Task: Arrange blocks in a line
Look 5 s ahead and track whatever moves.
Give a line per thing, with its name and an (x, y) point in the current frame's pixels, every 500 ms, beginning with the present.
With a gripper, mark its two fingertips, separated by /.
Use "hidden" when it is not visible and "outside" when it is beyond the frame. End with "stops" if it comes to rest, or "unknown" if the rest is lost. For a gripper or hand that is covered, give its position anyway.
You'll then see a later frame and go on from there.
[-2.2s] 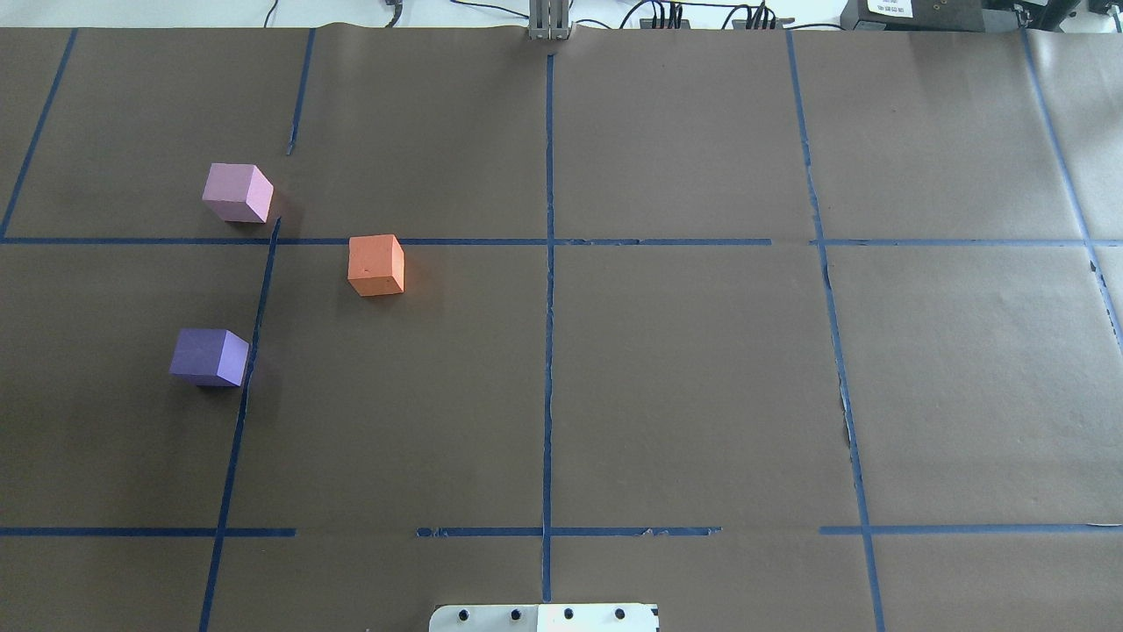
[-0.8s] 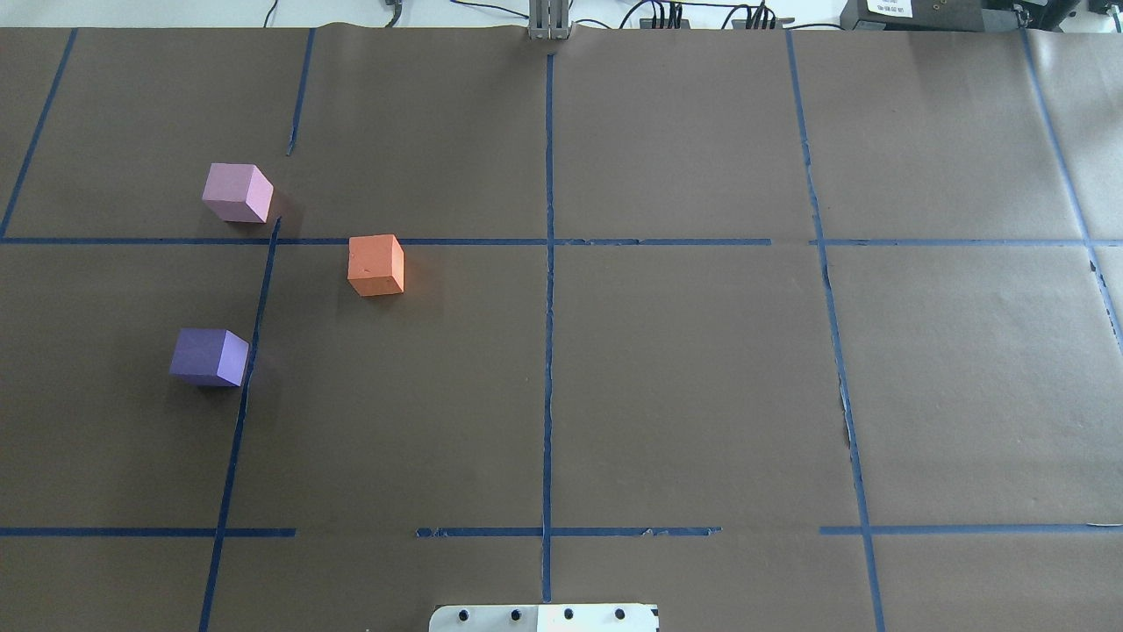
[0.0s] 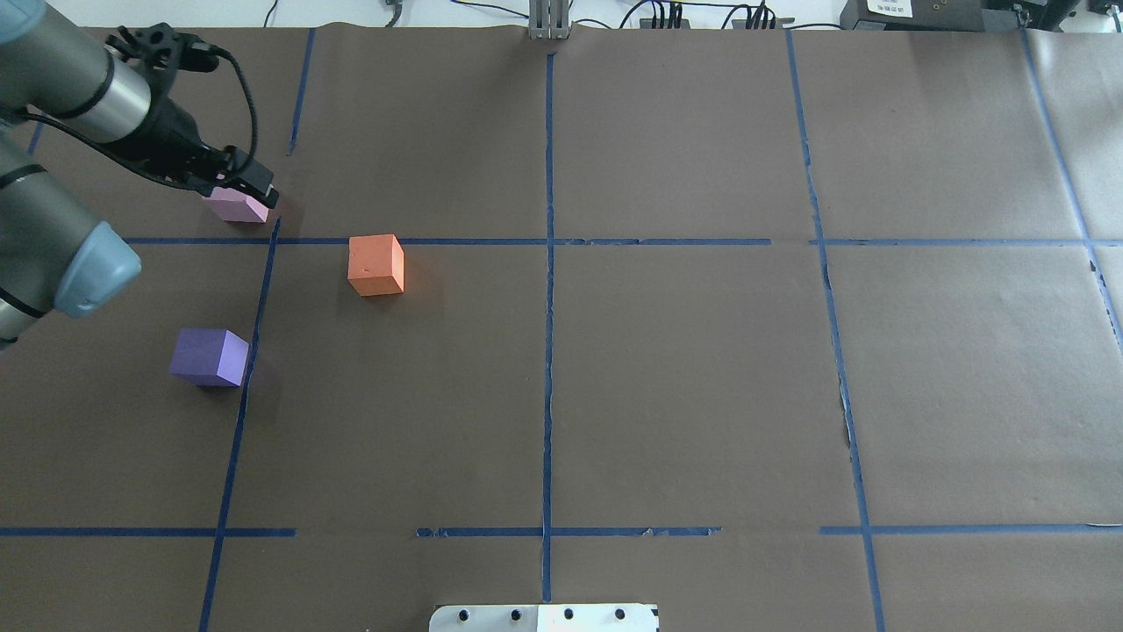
orange block: (376, 265) (376, 265) (376, 265) (376, 265) (376, 265) (376, 265) (376, 265) (377, 265) (351, 238) (269, 225) (219, 238)
robot's left gripper: (220, 194)/(278, 206) (323, 218)/(384, 230) (347, 251)/(411, 249) (333, 263)/(397, 259) (335, 265)/(399, 262) (345, 264)/(408, 260) (352, 276)/(412, 274) (362, 280)/(406, 278) (351, 248)/(389, 245) (254, 229)/(293, 229) (203, 255)/(241, 256)

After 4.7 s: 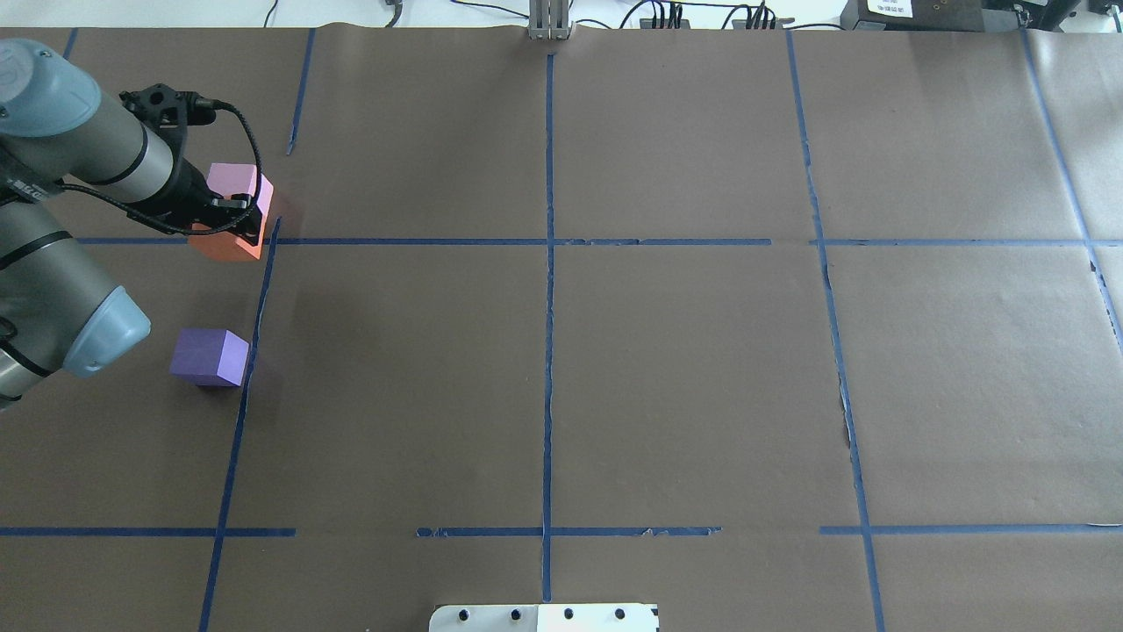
orange block: (228, 230) (212, 245) (208, 257) (212, 261) (217, 267) stops
robot's left gripper: (220, 241)/(259, 242) (200, 260)/(238, 261) (199, 269)/(236, 270) (204, 273)/(239, 273) (211, 281)/(247, 280) (214, 286)/(249, 284) (214, 287)/(249, 285) (210, 289)/(250, 288) (197, 284)/(257, 283) (177, 261)/(239, 259) (122, 212)/(191, 205)

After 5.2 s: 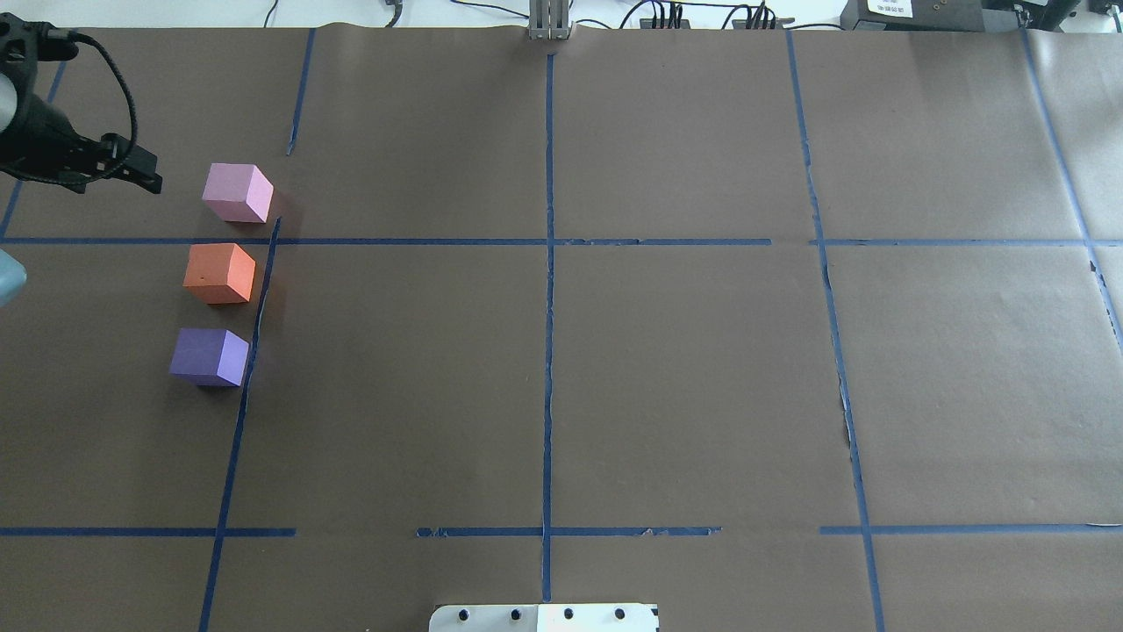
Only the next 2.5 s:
robot's left gripper: (91, 190)/(161, 191) outside outside outside outside outside

